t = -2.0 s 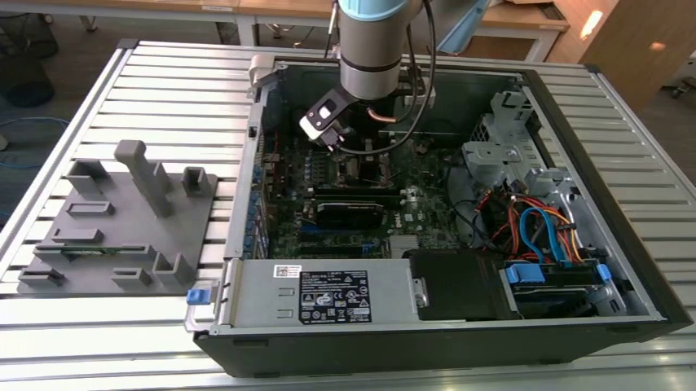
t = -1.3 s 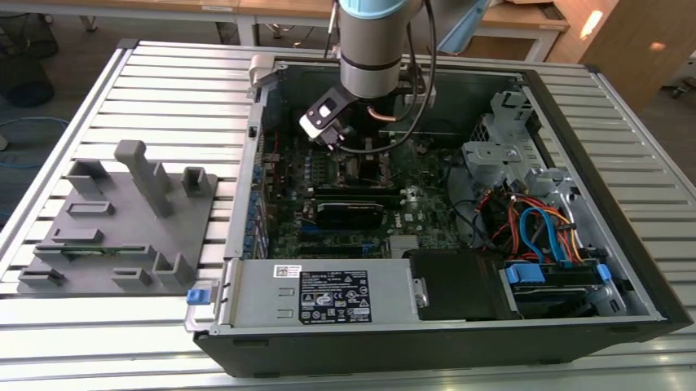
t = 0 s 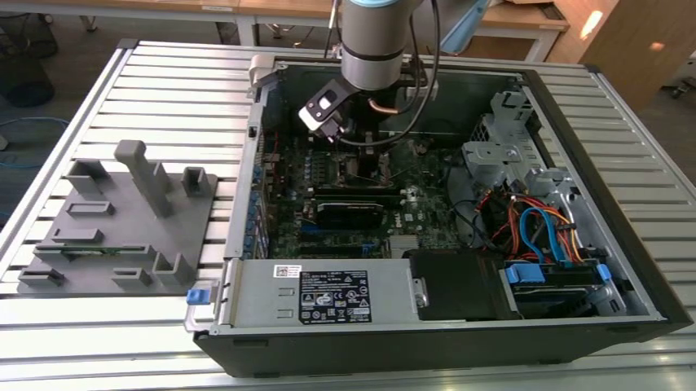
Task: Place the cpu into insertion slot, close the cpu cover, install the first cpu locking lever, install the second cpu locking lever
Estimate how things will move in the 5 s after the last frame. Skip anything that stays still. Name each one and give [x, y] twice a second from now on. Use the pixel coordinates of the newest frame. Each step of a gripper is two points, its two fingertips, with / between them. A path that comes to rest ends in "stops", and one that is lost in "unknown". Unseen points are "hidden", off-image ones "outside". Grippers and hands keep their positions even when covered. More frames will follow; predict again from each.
gripper: [365, 179]/[363, 156] [364, 178]/[362, 158] [364, 174]/[363, 163] [363, 169]/[363, 168] [363, 169]/[363, 168] [363, 168]/[363, 168] [363, 168]/[363, 168] [363, 166]/[363, 166] [363, 163]/[363, 163] stops

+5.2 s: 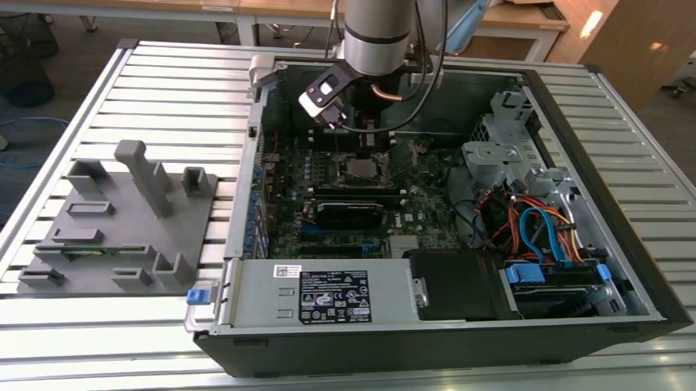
gripper: [364, 160]/[364, 160] [364, 160]/[364, 159] [365, 160]/[365, 159] [366, 160]/[366, 159] [366, 160]/[366, 159] [366, 159]/[366, 159] [366, 157]/[366, 157] [366, 154]/[366, 154] [367, 151]/[367, 151] [367, 149]/[367, 149] [368, 145]/[368, 145]

